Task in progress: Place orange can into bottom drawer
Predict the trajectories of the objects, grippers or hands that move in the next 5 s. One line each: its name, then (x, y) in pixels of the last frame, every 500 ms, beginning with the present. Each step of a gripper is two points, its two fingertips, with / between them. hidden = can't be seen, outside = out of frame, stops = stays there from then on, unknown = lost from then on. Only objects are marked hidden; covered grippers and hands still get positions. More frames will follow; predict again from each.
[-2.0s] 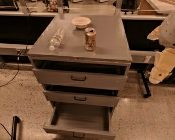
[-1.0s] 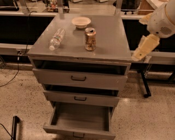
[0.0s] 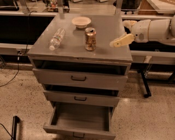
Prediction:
orange can: (90, 39) (90, 39) (90, 39) (90, 39) (90, 39) (90, 39) (90, 39) (90, 39) (89, 40) (91, 39) (97, 45)
robot gripper: (111, 45)/(123, 23) (109, 45)/(122, 24) (107, 45)/(119, 24) (97, 43)/(110, 22) (89, 42)/(103, 19) (84, 42)/(98, 22) (81, 41)/(94, 24) (82, 38)/(91, 25) (82, 36)/(87, 27) (84, 35)/(89, 26) (90, 43)/(94, 31)

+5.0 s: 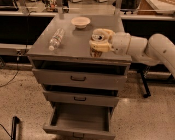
orange can: (97, 45) (111, 66) (108, 74) (99, 81) (98, 90) (100, 96) (98, 98) (96, 106) (94, 114) (91, 116) (89, 119)
robot gripper: (90, 43)/(94, 31) (105, 63)/(109, 53) (103, 72)/(106, 62) (93, 81)/(96, 70) (93, 91)/(95, 80) (95, 97)/(96, 86) (94, 99)/(95, 89) (91, 108)/(93, 98) (89, 116)/(91, 106) (87, 118)/(88, 108) (85, 120)/(86, 112)

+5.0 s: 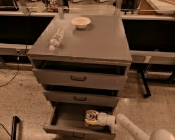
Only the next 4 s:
robot gripper: (85, 120)/(86, 112) (85, 120)/(86, 112) (84, 119)/(86, 112) (84, 119)/(86, 111) (85, 118)/(87, 111) (86, 118)/(88, 111) (86, 118)/(88, 111) (85, 121)/(89, 110) (85, 127)/(93, 107)

